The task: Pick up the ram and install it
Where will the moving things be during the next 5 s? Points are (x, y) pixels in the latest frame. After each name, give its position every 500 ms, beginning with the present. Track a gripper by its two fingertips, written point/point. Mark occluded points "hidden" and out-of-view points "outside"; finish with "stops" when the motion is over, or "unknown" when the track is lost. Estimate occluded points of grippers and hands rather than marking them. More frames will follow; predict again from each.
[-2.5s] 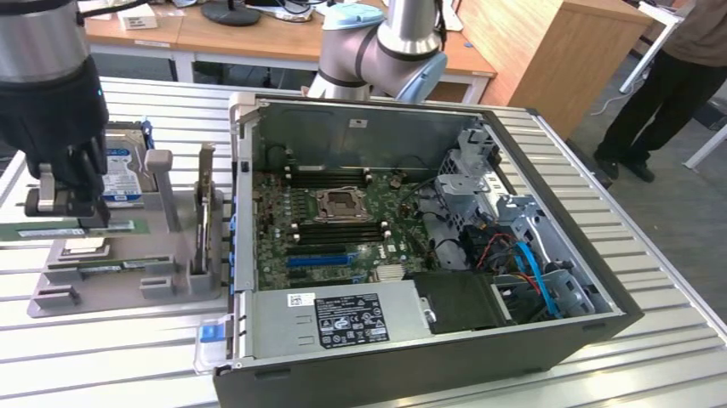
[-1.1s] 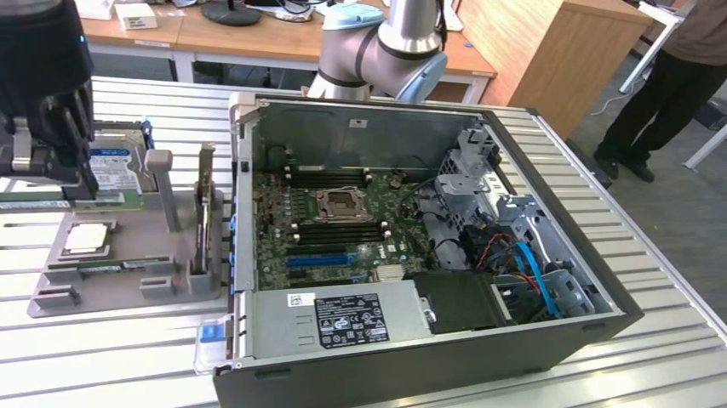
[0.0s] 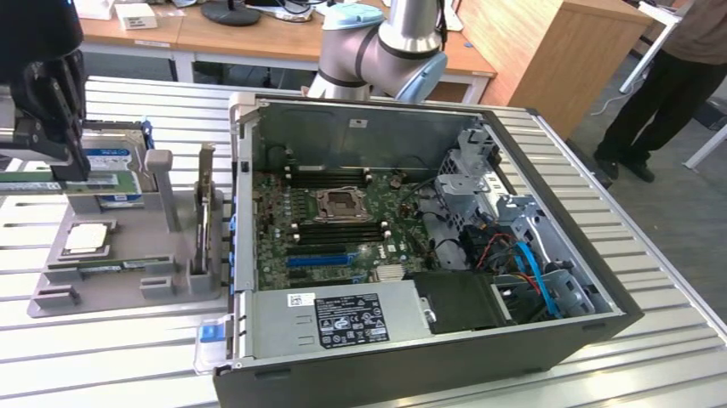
green RAM stick: (49, 182) (55, 182) (61, 181) (67, 181) (73, 180) (89, 180) (111, 180) (133, 179) (155, 179) (177, 179) (199, 179)
black robot gripper: (69, 180)/(73, 176) (78, 179)/(81, 175) (86, 179)/(89, 174) (94, 178)/(97, 173) (102, 177)/(105, 173) (118, 177)/(121, 172) (139, 177)/(141, 172) (160, 177)/(162, 172) (182, 177)/(183, 172) (204, 177)/(205, 172) (226, 177)/(227, 172)

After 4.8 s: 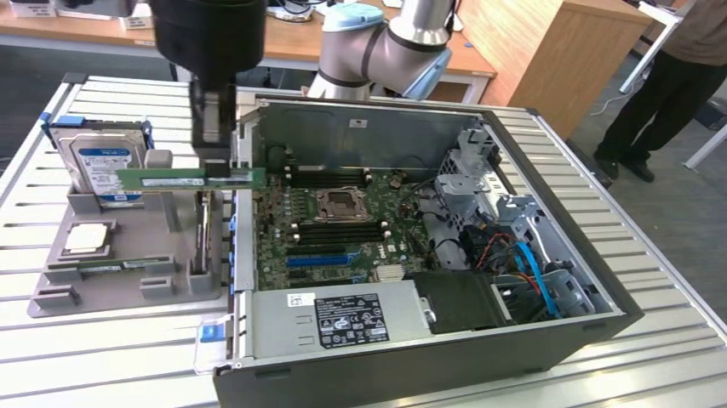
green RAM stick: (191, 179) (212, 179) (233, 179) (254, 179) (273, 179) (291, 179) (309, 179) (325, 180) (335, 180) (344, 179) (349, 178)
black robot gripper: (217, 177)/(218, 172) (239, 177)/(240, 172) (260, 177)/(261, 172) (281, 177)/(282, 172) (300, 177)/(301, 172) (318, 177)/(319, 172) (336, 177)/(336, 173) (351, 178)/(351, 173) (361, 178)/(361, 173) (369, 177)/(369, 173) (374, 176)/(374, 171)

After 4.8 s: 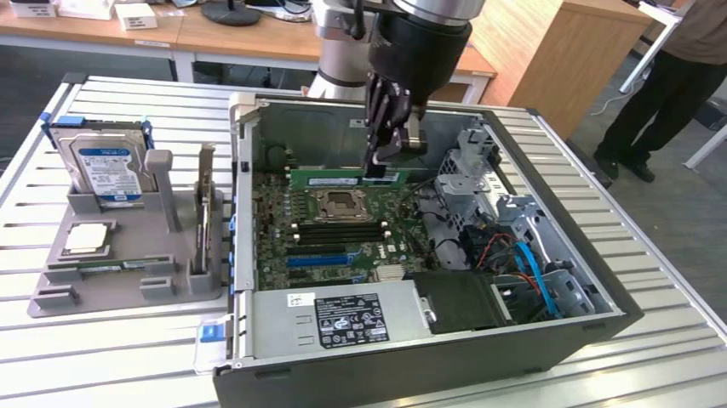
green RAM stick: (349, 179) (349, 176) (349, 174) (350, 171) (350, 168) (350, 161) (349, 156) (347, 151) (346, 147) (350, 146) (356, 145)
black robot gripper: (374, 177)/(374, 172) (374, 174)/(374, 170) (374, 171)/(374, 167) (375, 169)/(375, 164) (375, 166)/(375, 161) (374, 160)/(374, 155) (372, 155)/(372, 150) (371, 150)/(371, 146) (368, 146)/(368, 141) (373, 145)/(373, 140) (378, 144)/(378, 140)

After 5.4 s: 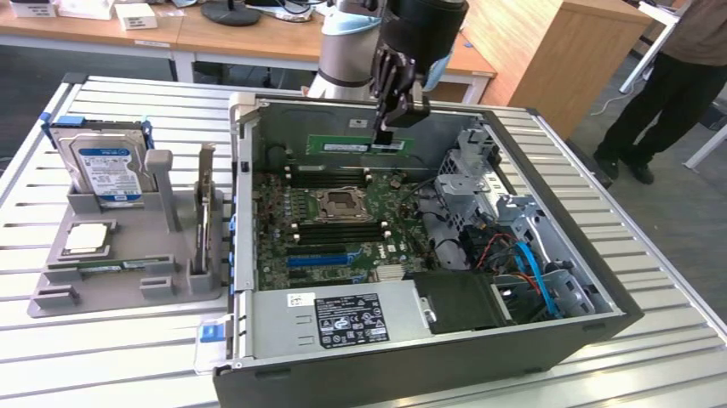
green RAM stick: (360, 145) (362, 145) (362, 145) (361, 144) (361, 144) (360, 147) (359, 154) (358, 163) (357, 168) (356, 173) (355, 176)
black robot gripper: (383, 144)/(383, 139) (384, 144)/(384, 139) (384, 144)/(384, 139) (383, 143)/(383, 138) (383, 143)/(383, 138) (382, 146)/(382, 142) (381, 152)/(381, 148) (379, 161)/(379, 156) (378, 166)/(378, 161) (377, 170)/(377, 166) (375, 174)/(375, 169)

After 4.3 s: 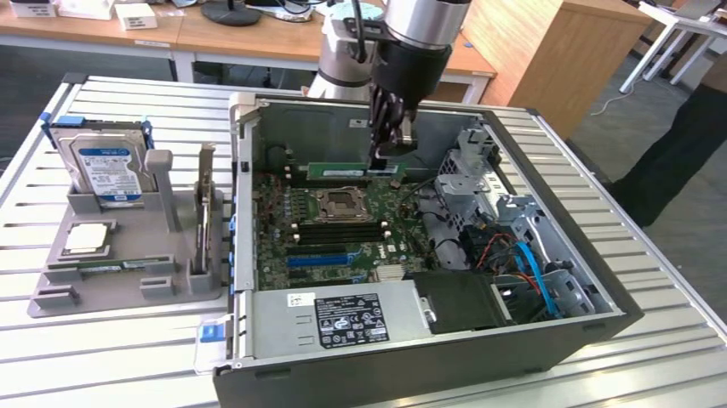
green RAM stick: (357, 171) (355, 175) (354, 178) (353, 181) (352, 184) (351, 188) (349, 192) (347, 195) stops
black robot gripper: (377, 169)/(377, 164) (376, 172)/(376, 168) (374, 176)/(374, 171) (374, 179)/(374, 175) (373, 182)/(373, 178) (370, 186)/(370, 181) (369, 190)/(369, 185) (367, 193)/(367, 189) stops

